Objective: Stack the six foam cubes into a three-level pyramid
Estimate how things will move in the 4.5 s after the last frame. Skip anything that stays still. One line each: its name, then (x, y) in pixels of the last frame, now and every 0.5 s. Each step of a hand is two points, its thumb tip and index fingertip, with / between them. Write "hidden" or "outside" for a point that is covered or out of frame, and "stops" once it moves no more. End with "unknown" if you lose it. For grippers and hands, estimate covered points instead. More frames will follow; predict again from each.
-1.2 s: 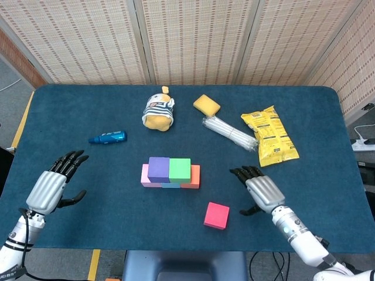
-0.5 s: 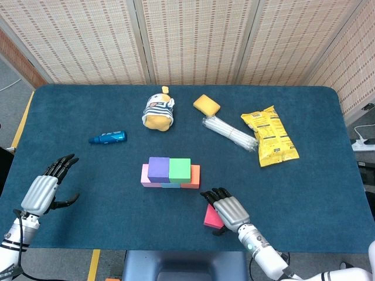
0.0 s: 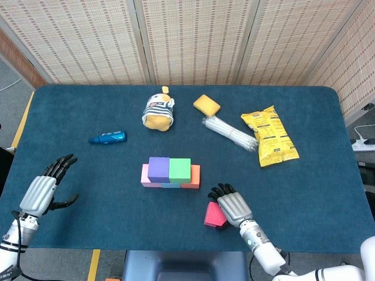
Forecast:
red foam cube: (216, 215) (223, 207) (205, 184) (177, 164) (171, 162) (169, 162) stops
left robot hand: (79, 195)/(77, 159) (76, 194)/(76, 157) (76, 194)/(76, 157) (76, 194)/(74, 159) (74, 196)/(73, 160) (73, 197)/(71, 160) (73, 197)/(71, 160) (73, 196)/(70, 160) (72, 196)/(69, 160) (68, 194)/(64, 158)
right robot hand: (217, 228)/(208, 196) (226, 221)/(217, 191) (209, 199)/(197, 164) (179, 177)/(168, 145) (173, 174)/(163, 144) (171, 175)/(161, 145) (169, 177)/(158, 146) (169, 176)/(158, 145) (171, 176)/(158, 142) (178, 173)/(165, 132)

